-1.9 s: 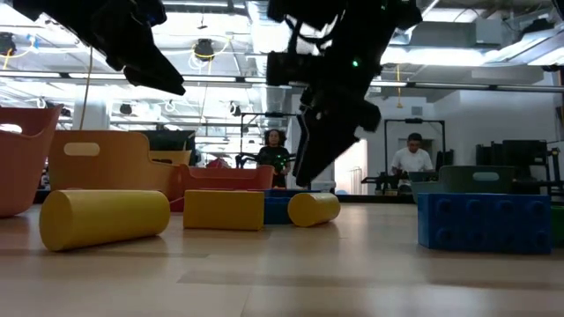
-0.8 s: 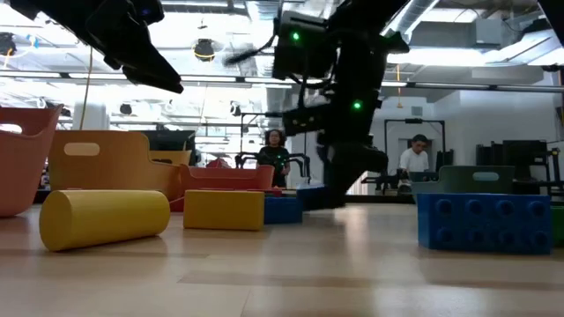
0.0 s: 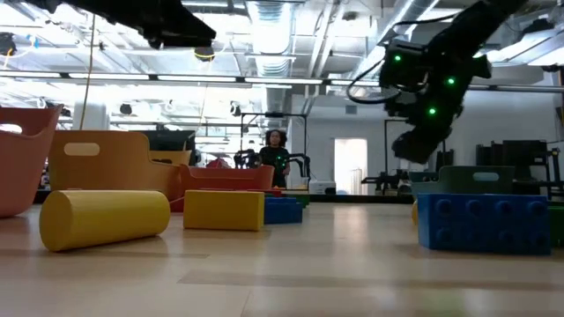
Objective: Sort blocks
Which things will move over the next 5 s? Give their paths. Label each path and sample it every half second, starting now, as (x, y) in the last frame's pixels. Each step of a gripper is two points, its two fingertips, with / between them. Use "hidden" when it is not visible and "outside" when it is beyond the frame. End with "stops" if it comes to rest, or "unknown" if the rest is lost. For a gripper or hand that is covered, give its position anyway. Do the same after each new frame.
plain blue block: (410, 147) (425, 153) (440, 158) hidden hidden hidden hidden hidden hidden hidden hidden
yellow rectangular block: (224, 210) (224, 210) (224, 210) (224, 210) (224, 210) (224, 210) (224, 210) (224, 210) (225, 210) (223, 200) (208, 145)
robot's left gripper: (212, 42)/(216, 35) (222, 63)/(227, 63) (219, 71)/(225, 69) (217, 98)/(223, 94) (215, 138)/(212, 135) (223, 125)/(213, 120) (224, 138)/(206, 130) (223, 168)/(206, 166) (220, 207)/(202, 213) (216, 212)/(205, 215) (202, 143)/(195, 146)
robot's right gripper: (414, 160)/(418, 154) (442, 164)/(446, 158) (453, 172)/(460, 158) (390, 128)/(397, 118) (376, 113)/(378, 114) (430, 116)/(417, 122) (412, 125)/(407, 122) (410, 116)/(406, 114) stops

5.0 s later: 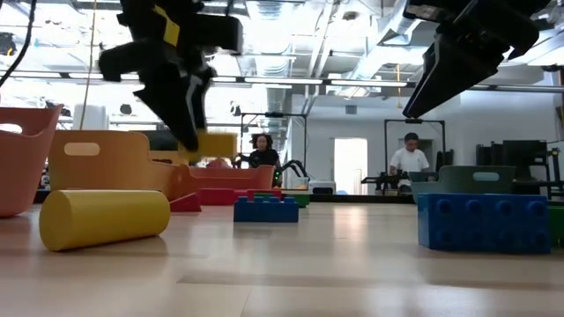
yellow rectangular block: (208, 145) (167, 124) hidden hidden hidden hidden hidden hidden hidden hidden hidden
robot's left gripper: (202, 143)/(195, 146) (146, 109)/(146, 116) (151, 145)/(155, 148) (136, 171)/(142, 175) (151, 147)/(157, 151) (196, 131)/(196, 135) (208, 165)/(208, 168) (209, 179)/(208, 184) (203, 200)/(205, 205) (207, 201)/(211, 206) (213, 200)/(220, 204)
robot's right gripper: (409, 115)/(405, 114) (404, 111)/(401, 112) (403, 111)/(400, 111) (403, 111)/(400, 111) (402, 112)/(399, 112) (388, 105)/(387, 106) (393, 121)/(391, 121) (387, 121)/(385, 121) (384, 117)/(381, 118) stops

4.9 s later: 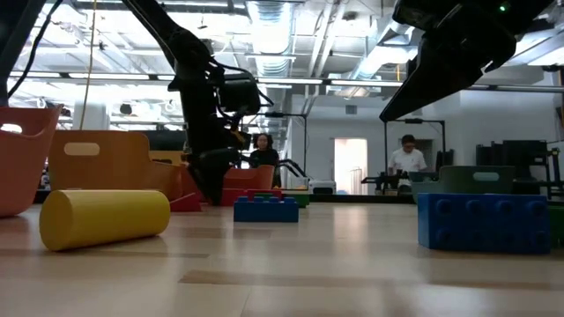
red rectangular block: (226, 197) (227, 197) (225, 186) (230, 146) (243, 97) (105, 60) (2, 37) hidden hidden hidden hidden
robot's left gripper: (211, 201)/(217, 205) (215, 197)/(222, 202) (218, 199)/(221, 201) (218, 138)/(220, 139) (239, 105)/(234, 98) (112, 59)/(91, 32) outside outside (41, 82)/(11, 57) (184, 94)/(179, 86) (191, 172)/(189, 174)
robot's right gripper: (384, 117)/(382, 118) (384, 117)/(381, 117) (384, 117)/(382, 118) (383, 118)/(381, 118) (357, 102)/(354, 93) (350, 91)/(349, 84) (346, 83)/(345, 77) (343, 66)/(342, 61) (343, 66)/(342, 61) (342, 65)/(342, 62) (333, 51)/(334, 51)

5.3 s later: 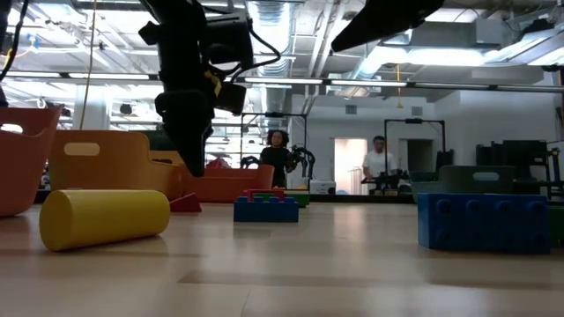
red wedge block: (183, 203) (183, 203) (183, 203) (183, 203) (185, 199) (159, 131) (102, 9) hidden hidden hidden hidden
robot's left gripper: (200, 176)/(197, 176) (193, 194)/(190, 195) (195, 195)/(192, 196) (186, 206)/(182, 209) (195, 204)/(194, 205) (208, 157)/(207, 154) (68, 7)/outside outside outside (80, 115)/(49, 91) (136, 148)/(114, 137)
robot's right gripper: (332, 48)/(334, 48) (331, 46)/(333, 46) (331, 45)/(332, 46) (331, 45)/(332, 46) (331, 45)/(332, 46) (332, 47)/(333, 47) (331, 52)/(334, 51) (331, 51)/(334, 51) (330, 52)/(333, 51) (333, 57)/(336, 55) (335, 59)/(337, 57)

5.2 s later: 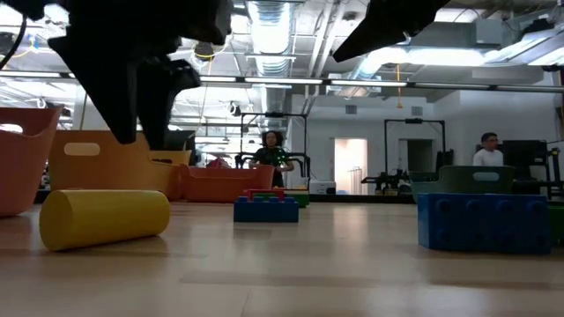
plain red block: hidden hidden hidden (134, 201) (150, 191) (106, 131) (14, 41) hidden hidden hidden hidden
robot's left gripper: (155, 147)/(126, 141) (177, 167)/(133, 171) (171, 209)/(122, 216) (153, 214)/(133, 217) (151, 203)/(144, 205) (164, 136)/(160, 137) (3, 43)/outside outside (52, 71)/(23, 52) (226, 130)/(223, 129) (191, 119)/(178, 108)
robot's right gripper: (335, 59)/(337, 57) (335, 59)/(337, 57) (334, 57)/(337, 56) (333, 56)/(336, 55) (334, 58)/(337, 57) (332, 64)/(336, 63) (332, 65)/(337, 64) (331, 65)/(336, 64) (333, 69)/(337, 67) (333, 88)/(339, 84) (345, 101)/(350, 95)

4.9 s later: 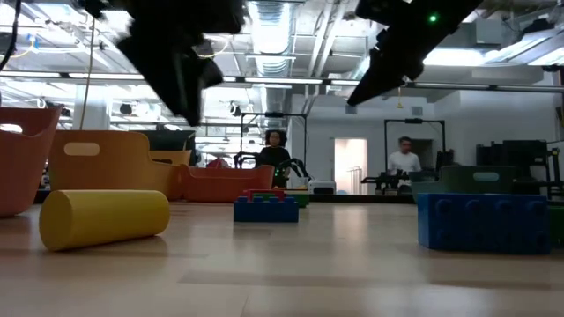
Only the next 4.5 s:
yellow cylinder block: (104, 218) (104, 218) (104, 218) (104, 218) (167, 211) (225, 209) (247, 207) (250, 207) stops
robot's left gripper: (195, 124)/(181, 114) (190, 97)/(185, 79) (160, 57)/(152, 24) (101, 168)/(75, 148) (98, 203)/(75, 208) (171, 151)/(152, 162) (243, 159)/(225, 171) (244, 178)/(230, 187) (249, 190)/(242, 200) (251, 208)/(246, 219)
robot's right gripper: (348, 104)/(352, 97) (335, 86)/(343, 81) (335, 70)/(342, 65) (335, 68)/(342, 63) (335, 67)/(342, 62) (341, 67)/(346, 61) (346, 56)/(350, 51) stops

